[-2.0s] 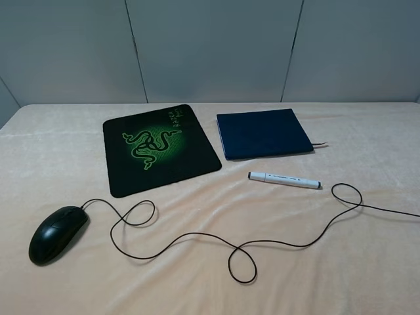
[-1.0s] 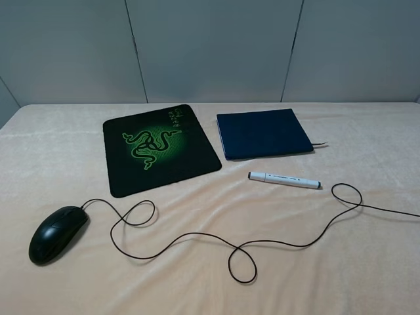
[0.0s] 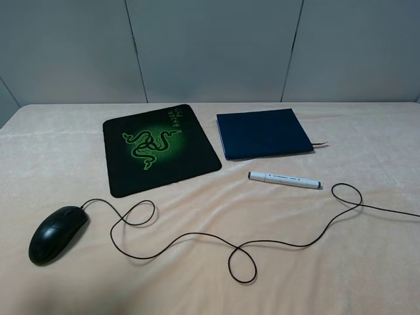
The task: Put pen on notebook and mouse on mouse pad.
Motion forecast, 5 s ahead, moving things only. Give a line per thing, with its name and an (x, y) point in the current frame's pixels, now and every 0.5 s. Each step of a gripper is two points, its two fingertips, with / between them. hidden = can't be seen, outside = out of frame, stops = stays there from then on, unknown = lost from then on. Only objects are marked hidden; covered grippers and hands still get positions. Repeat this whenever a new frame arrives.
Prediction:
black wired mouse: (58, 235) (58, 235) (58, 235) (58, 235) (58, 235) (58, 235) (57, 232) (50, 219) (47, 174) (62, 128) (90, 124)
left gripper: outside (0, 239)/(18, 241) (1, 237)/(51, 239) (13, 245)/(69, 248) (25, 242)/(76, 247) (31, 239)/(73, 246) (34, 237)/(68, 245) (25, 226)/(62, 233) (23, 182)/(61, 188) (40, 137)/(77, 140) (70, 133)/(101, 135)

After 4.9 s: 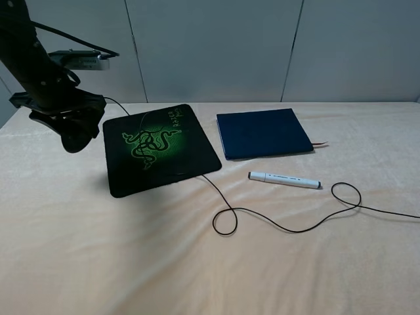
black wired mouse: (83, 125) (108, 121) (121, 126) (129, 134) (132, 138) stops
left gripper: (62, 135)/(94, 137) (89, 129)/(117, 131) (103, 131)/(130, 133) (106, 133)/(140, 136) (95, 122)/(136, 126) (63, 94)/(112, 99) (14, 62)/(74, 67) (1, 87)/(19, 90) outside outside outside

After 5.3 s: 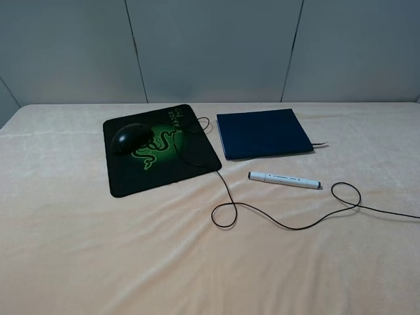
right gripper: outside outside outside outside outside outside (356, 169)/(375, 148) (306, 181)/(317, 156) (285, 197)/(296, 169) (276, 207)/(287, 177) (282, 205)/(288, 184)

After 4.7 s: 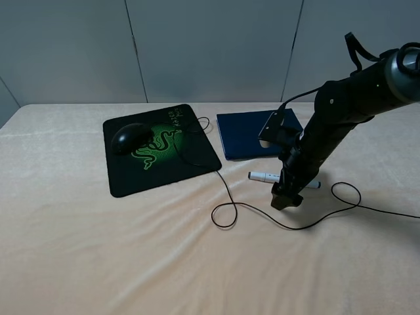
white marker pen: (285, 180) (282, 186) (282, 182) (273, 151) (263, 119) (263, 124) (264, 128) stops
right gripper: (276, 209)/(287, 179) (285, 203)/(288, 187) (286, 199)/(289, 184) (274, 162)/(278, 151) (262, 125)/(266, 117) (262, 129)/(266, 121) (261, 133)/(266, 125) (264, 128)/(278, 116) (267, 121)/(293, 103) (282, 77)/(324, 64) (326, 56)/(383, 43)

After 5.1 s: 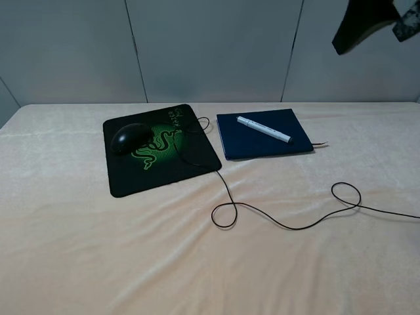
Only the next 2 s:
right gripper: (339, 54)/(399, 40) (387, 124)/(419, 110) outside outside outside

